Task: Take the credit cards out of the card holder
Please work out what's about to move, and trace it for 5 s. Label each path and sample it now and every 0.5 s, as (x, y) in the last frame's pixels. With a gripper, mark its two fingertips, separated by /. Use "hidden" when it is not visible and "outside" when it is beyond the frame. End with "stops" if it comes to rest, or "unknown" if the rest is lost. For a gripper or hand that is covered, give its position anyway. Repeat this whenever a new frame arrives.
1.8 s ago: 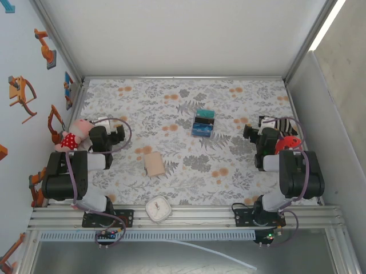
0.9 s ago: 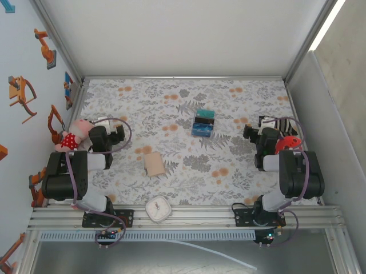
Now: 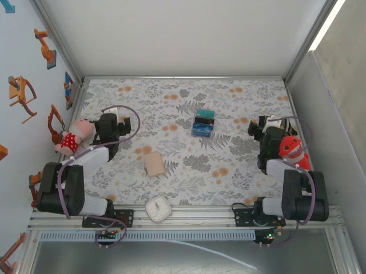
beige card holder: (154, 164) (154, 164) (154, 164) (154, 164) (154, 164) (154, 164) (154, 164) (155, 163) (155, 163) (156, 162) (158, 154)
robot's left gripper: (103, 119)/(123, 117) (102, 124)/(122, 119) (116, 144)/(135, 136) (133, 158)/(152, 152) (140, 161)/(158, 155) (144, 163)/(162, 158) (146, 167)/(164, 163) (149, 166)/(166, 164) (150, 164)/(165, 163) (149, 162)/(163, 163) (149, 157)/(162, 158)
robot's right gripper: (256, 121)/(276, 125) (254, 119)/(275, 124) (243, 120)/(264, 124) (240, 126)/(261, 130) (239, 127)/(260, 131) (237, 127)/(258, 132) (237, 127)/(258, 132) (238, 126)/(258, 131) (238, 126)/(258, 131) (238, 125)/(258, 130) (236, 129)/(256, 134)

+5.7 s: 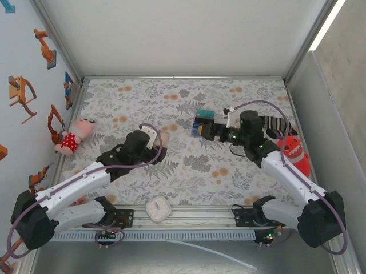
beige card holder: (161, 143) (167, 139) (168, 139) (170, 138) (177, 136) (181, 136) (180, 135) (180, 131) (181, 124) (181, 120) (181, 119)
robot's left gripper: (152, 141)/(163, 145) (160, 137)/(171, 142) (163, 137)/(173, 143) (160, 133)/(176, 142) (161, 130)/(172, 138) (169, 135)/(175, 144) (174, 138)/(175, 141) (171, 140)/(173, 142) (168, 127)/(171, 129) (173, 122)/(175, 124) (178, 122)/(180, 124)
robot's right gripper: (199, 127)/(209, 128) (177, 133)/(184, 130) (167, 131)/(173, 129) (170, 129)/(171, 129) (181, 122)/(182, 121) (183, 127)/(183, 126) (183, 125)/(183, 124) (183, 124)/(189, 119) (190, 113)/(204, 114) (185, 109)/(198, 113) (182, 108)/(193, 114)

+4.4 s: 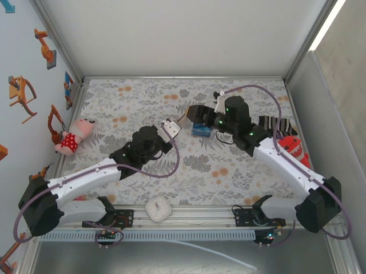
beige card holder: (181, 120) (181, 119) (185, 118) (190, 115) (190, 123) (188, 127) (187, 128) (188, 124) (188, 123) stops
robot's left gripper: (172, 124)/(175, 126) (177, 122)/(179, 125) (180, 121)/(182, 123) (171, 117)/(188, 134) (155, 111)/(172, 118) (173, 121)/(178, 124) (171, 119)/(176, 123) (171, 124)/(175, 128) (178, 130)/(181, 132) (177, 128)/(178, 129) (180, 129)/(181, 130)
robot's right gripper: (187, 109)/(200, 113) (181, 108)/(194, 114) (185, 112)/(188, 114) (192, 110)/(194, 110) (191, 117)/(192, 117) (188, 126)/(188, 125) (188, 124)/(187, 123) (189, 121)/(189, 119) (188, 119)/(188, 118) (190, 115)/(194, 116) (188, 110)/(191, 112)

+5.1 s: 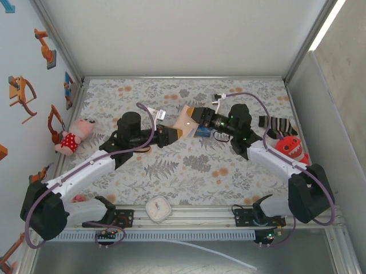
beige card holder: (186, 121) (185, 124) (185, 128) (181, 126) (176, 123) (177, 125) (178, 125) stops
robot's left gripper: (179, 130)/(182, 131) (167, 122)/(174, 126) (174, 130)/(179, 133) (179, 132)/(179, 132) (171, 128)/(172, 128) (172, 130)/(172, 130) stops
robot's right gripper: (188, 110)/(190, 111) (186, 113)/(187, 113) (184, 116)/(184, 117) (184, 117)/(186, 117) (190, 121)/(195, 122) (177, 127)/(182, 127) (175, 126)/(179, 126) (176, 127)/(180, 127) (178, 127)/(178, 127) stops

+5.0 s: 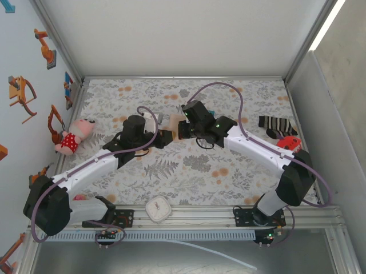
beige card holder: (179, 127) (178, 127) (175, 127) (172, 124) (173, 122) (176, 120) (177, 119) (177, 118) (180, 119) (184, 120) (185, 120)
robot's left gripper: (173, 132)/(174, 132) (173, 132)/(174, 132) (171, 133)/(172, 133) (165, 128)/(166, 128) (167, 127)/(167, 127) (170, 126)/(170, 127) (171, 126)/(171, 127) (173, 126)/(174, 128) (173, 124)/(179, 130) (174, 119)/(183, 125) (173, 119)/(181, 124)
robot's right gripper: (180, 127)/(180, 127) (188, 126)/(188, 126) (191, 124)/(200, 124) (189, 125)/(202, 124) (185, 126)/(191, 123) (185, 126)/(187, 123) (184, 125)/(185, 124) (185, 124)/(185, 124) (188, 125)/(188, 125) (190, 126)/(190, 126) (191, 126)/(191, 126)

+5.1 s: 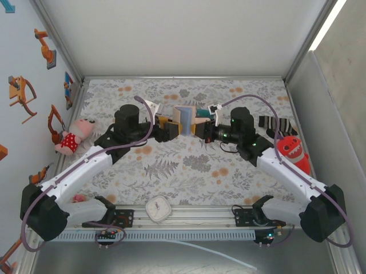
robot's left gripper: (172, 119)/(181, 124) (173, 120)/(177, 122) (175, 120)/(175, 120) (175, 119)/(176, 119) (176, 119)/(176, 119) (174, 118)/(175, 118) (174, 118)/(178, 120) (178, 119)/(179, 119) (181, 119)/(181, 119) (182, 120)/(183, 121) (176, 121)/(183, 125)
robot's right gripper: (191, 126)/(191, 126) (191, 125)/(191, 125) (188, 123)/(191, 122) (187, 122)/(190, 120) (189, 121)/(190, 121) (189, 121)/(190, 121) (188, 124)/(189, 124) (190, 124)/(191, 123) (191, 123)/(196, 120) stops

